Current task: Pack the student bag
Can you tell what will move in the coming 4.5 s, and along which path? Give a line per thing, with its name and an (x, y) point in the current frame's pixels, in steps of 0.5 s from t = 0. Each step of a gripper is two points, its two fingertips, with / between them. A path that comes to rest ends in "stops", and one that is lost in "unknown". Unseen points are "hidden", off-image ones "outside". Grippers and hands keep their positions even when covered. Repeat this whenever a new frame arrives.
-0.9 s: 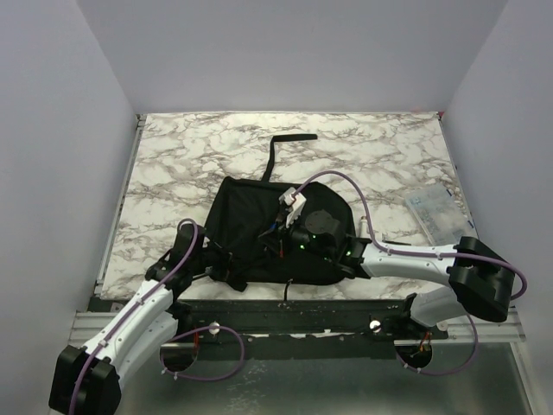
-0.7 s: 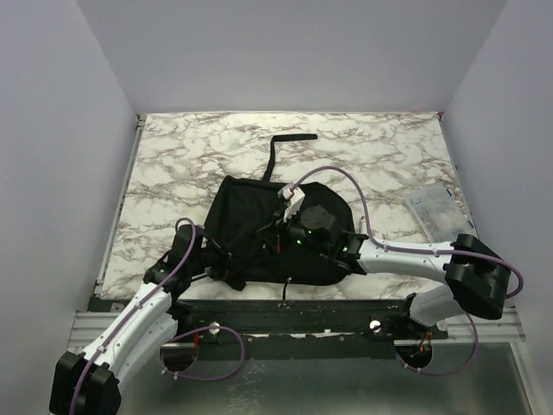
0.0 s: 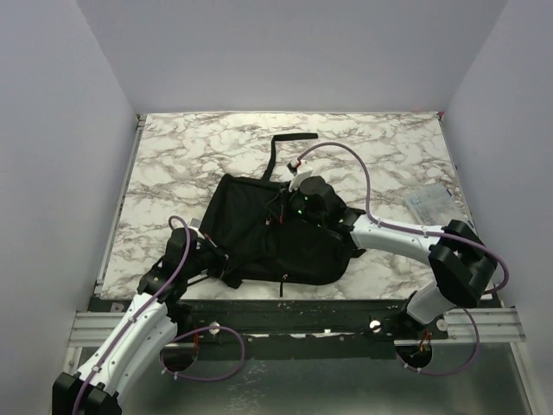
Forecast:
robot's left gripper: (246, 256)/(246, 256) (243, 258)/(243, 258) (240, 262)/(240, 262) (239, 263)/(239, 263) (239, 263)/(239, 263) (239, 265)/(239, 265) (238, 263)/(238, 263) (236, 266)/(238, 264) (230, 263)/(244, 251) (207, 209)/(229, 216)
robot's right gripper: (268, 203)/(268, 203) (276, 175)/(276, 175) (278, 159)/(279, 158) (267, 188)/(273, 184) (263, 200)/(270, 196) (268, 196)/(268, 196) (272, 182)/(272, 182) (277, 165)/(277, 165) (292, 184)/(305, 181) (374, 152)/(409, 151)

